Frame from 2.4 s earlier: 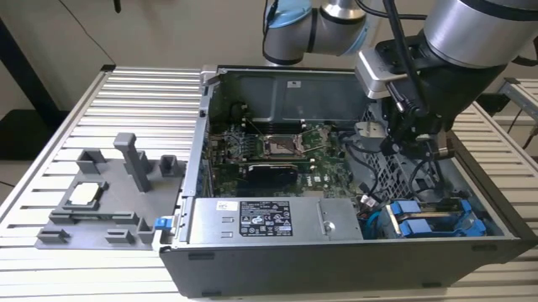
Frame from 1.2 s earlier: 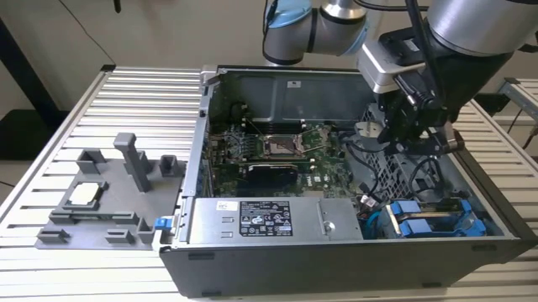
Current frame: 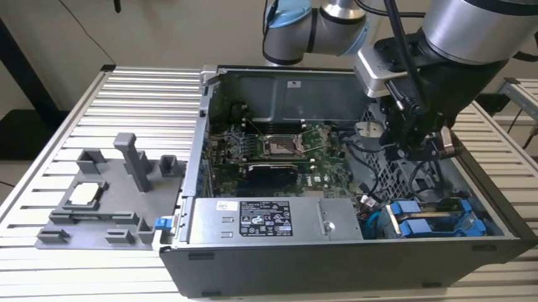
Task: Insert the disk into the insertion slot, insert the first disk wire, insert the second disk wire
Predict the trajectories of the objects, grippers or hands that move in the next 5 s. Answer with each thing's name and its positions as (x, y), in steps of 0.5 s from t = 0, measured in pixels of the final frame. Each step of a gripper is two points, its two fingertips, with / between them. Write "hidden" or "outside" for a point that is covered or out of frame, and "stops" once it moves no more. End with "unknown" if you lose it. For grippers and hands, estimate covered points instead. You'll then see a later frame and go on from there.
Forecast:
gripper: (387, 143)/(395, 156) (389, 146)/(393, 154) (389, 146)/(393, 153) (390, 148)/(392, 151) (390, 145)/(392, 149) (390, 140)/(398, 155) (390, 141)/(398, 156) (392, 145)/(397, 154) (393, 146)/(396, 153) stops

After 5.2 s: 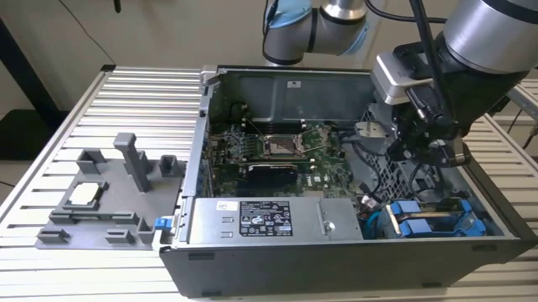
black disk cable: (371, 160) (376, 162) (380, 163) (383, 165) (384, 165) (385, 165) (386, 165) (387, 165) (390, 166) (393, 166) (394, 166)
gripper: (397, 153)/(399, 156) (403, 161)/(405, 165) (408, 168)/(410, 172) (412, 173)/(414, 177) (414, 175)/(416, 179) (414, 175)/(416, 179) (414, 176)/(416, 179) (414, 176)/(417, 180) (420, 177)/(423, 180) stops

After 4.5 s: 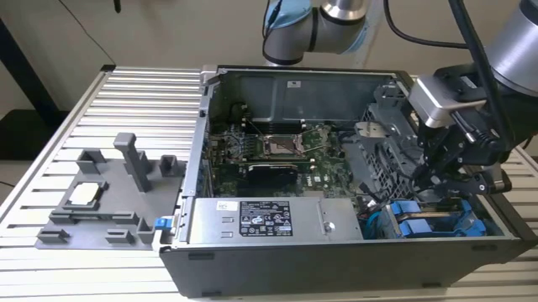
black disk cable: (393, 166) (394, 166) (397, 166) (402, 165) (405, 164) (407, 165) stops
gripper: (423, 178)/(425, 181) (423, 179)/(425, 183) (425, 181)/(428, 185) (432, 187)/(435, 192) (435, 192)/(438, 196) (439, 193)/(441, 197) stops

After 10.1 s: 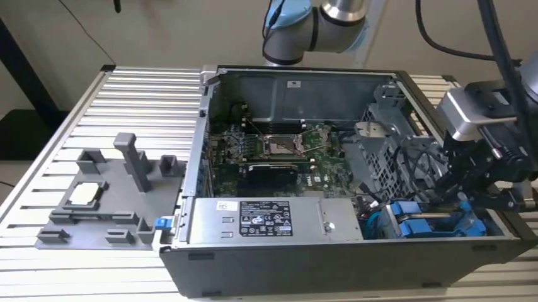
gripper: (446, 184)/(453, 197) (454, 174)/(462, 187) (462, 170)/(470, 183) (465, 170)/(473, 183) (462, 172)/(471, 184) (464, 171)/(473, 183) (462, 165)/(471, 177) (463, 162)/(471, 174) (465, 167)/(474, 178) (467, 171)/(477, 182) (467, 171)/(476, 182)

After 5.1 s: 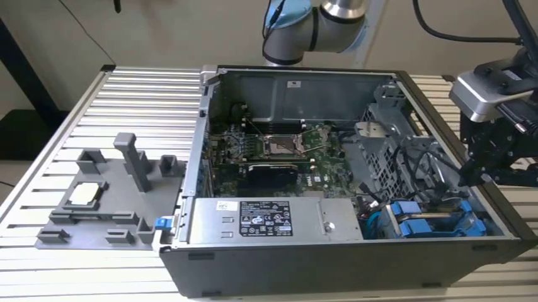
gripper: (467, 171)/(476, 182) (469, 174)/(474, 180) (468, 176)/(473, 182) (464, 179)/(468, 185) (463, 184)/(467, 190) (461, 188)/(466, 194) (459, 191)/(464, 197) (458, 193)/(462, 200) (455, 191)/(459, 197) stops

